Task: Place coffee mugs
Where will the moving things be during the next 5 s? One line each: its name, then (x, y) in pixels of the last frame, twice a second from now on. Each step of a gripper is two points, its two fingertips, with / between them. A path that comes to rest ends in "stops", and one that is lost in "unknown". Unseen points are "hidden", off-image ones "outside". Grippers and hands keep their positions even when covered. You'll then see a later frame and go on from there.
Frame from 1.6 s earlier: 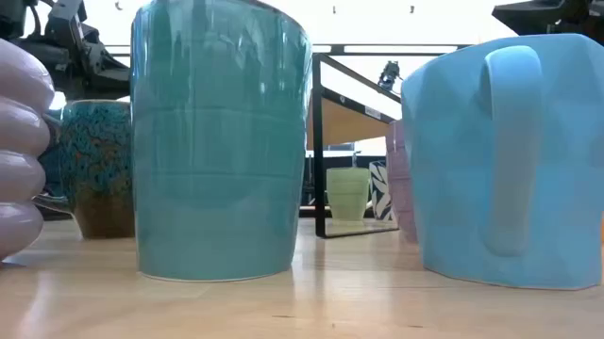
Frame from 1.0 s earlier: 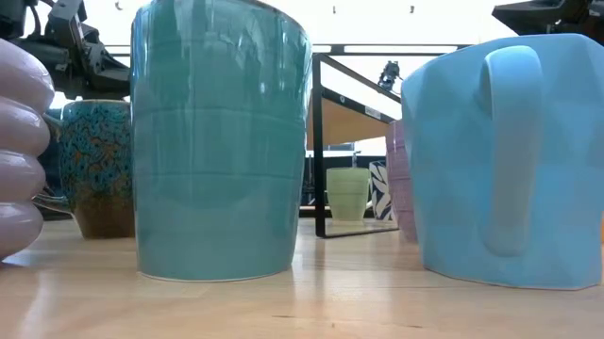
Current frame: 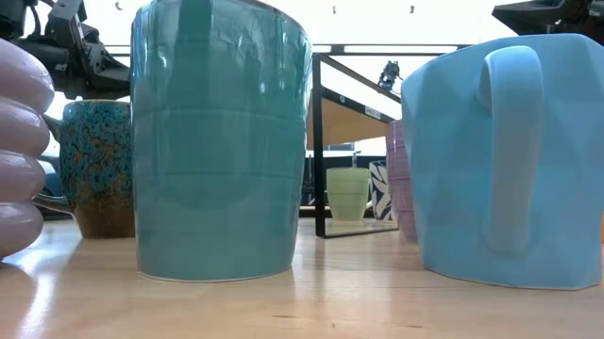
robot's left gripper: (162, 91)/(162, 91) (162, 91)/(162, 91) (162, 91)/(162, 91) (162, 92)/(162, 91) (162, 91)/(162, 91) (162, 92)/(162, 91) (162, 91)/(162, 91) (162, 92)/(162, 91) (163, 72)/(163, 72) (154, 71)/(154, 71) (157, 30)/(157, 29)
robot's right gripper: (490, 12)/(490, 13) (490, 12)/(490, 13) (490, 12)/(490, 13) (490, 12)/(490, 13) (490, 12)/(490, 13) (490, 12)/(490, 13) (490, 12)/(490, 13) (490, 12)/(490, 13) (490, 12)/(490, 13) (483, 33)/(483, 34) (474, 16)/(475, 17)

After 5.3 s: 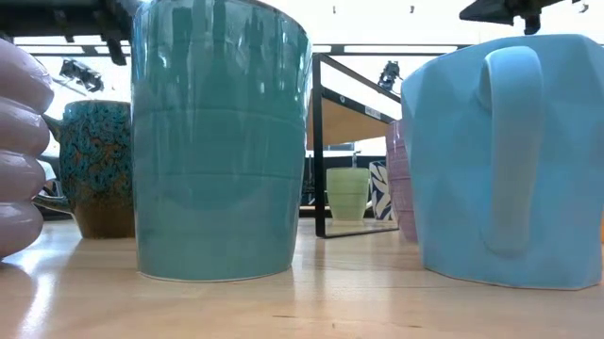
robot's left gripper: (179, 22)/(179, 22) (197, 39)/(197, 38) (207, 43)/(207, 35) (214, 47)/(214, 38) (214, 48)/(214, 39) (214, 61)/(214, 52) (212, 62)/(214, 55) (212, 61)/(214, 55) (212, 61)/(214, 55) stops
robot's right gripper: (456, 18)/(456, 19) (430, 52)/(430, 52) (439, 68)/(439, 71) (412, 68)/(413, 71) (372, 103)/(374, 104) (340, 128)/(341, 127) (348, 144)/(347, 143) (357, 160)/(352, 158) (357, 170)/(350, 167) (362, 177)/(357, 174) (362, 176)/(360, 175)

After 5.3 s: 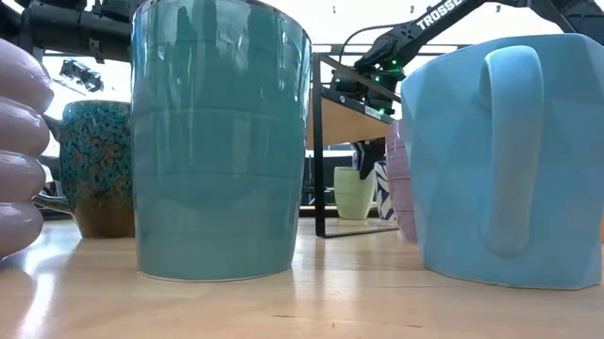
light green mug: (356, 193) (357, 187) (349, 161) (343, 131) (342, 94) (343, 66) (339, 68) (339, 81) stops
robot's left gripper: (212, 66)/(214, 59) (212, 66)/(214, 60) (212, 68)/(214, 61) (211, 69)/(214, 62) (211, 69)/(214, 63) (211, 69)/(214, 63) (211, 69)/(214, 62) (211, 69)/(214, 63) (213, 62)/(214, 54) (229, 31)/(229, 25) (263, 26)/(265, 21)
robot's right gripper: (362, 176)/(361, 176) (363, 171)/(362, 171) (359, 146)/(358, 146) (346, 114)/(346, 114) (339, 72)/(338, 72) (359, 33)/(357, 33) (363, 55)/(361, 55) (354, 60)/(346, 64) (356, 53)/(343, 61) (363, 20)/(353, 33) outside

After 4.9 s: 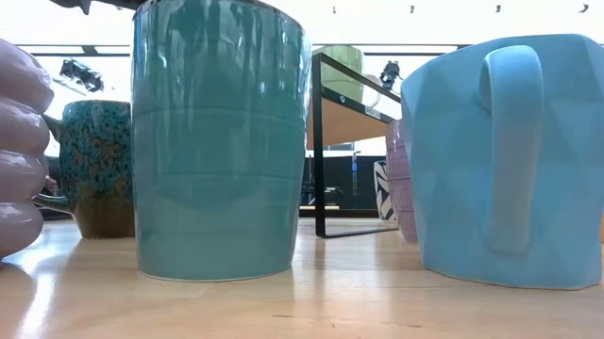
robot's left gripper: (254, 29)/(255, 23) (283, 20)/(285, 17) (296, 21)/(294, 24) (310, 44)/(303, 46) (316, 53)/(308, 55) (322, 57)/(312, 62) (321, 73)/(311, 77) (315, 83)/(308, 85) (302, 88)/(300, 89) (266, 85)/(265, 85) (233, 102)/(232, 102)
robot's right gripper: outside outside/(392, 10) (410, 15)/(406, 29) (418, 23)/(410, 40) (418, 34)/(411, 48) (417, 29)/(409, 41) stops

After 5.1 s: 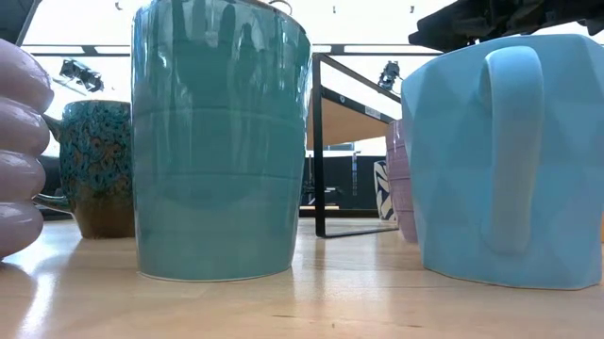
robot's left gripper: (229, 103)/(228, 103) (223, 104)/(221, 104) (218, 117)/(216, 117) (225, 118)/(223, 118) (225, 118)/(224, 118) (228, 119)/(226, 119) (232, 117)/(231, 117) stops

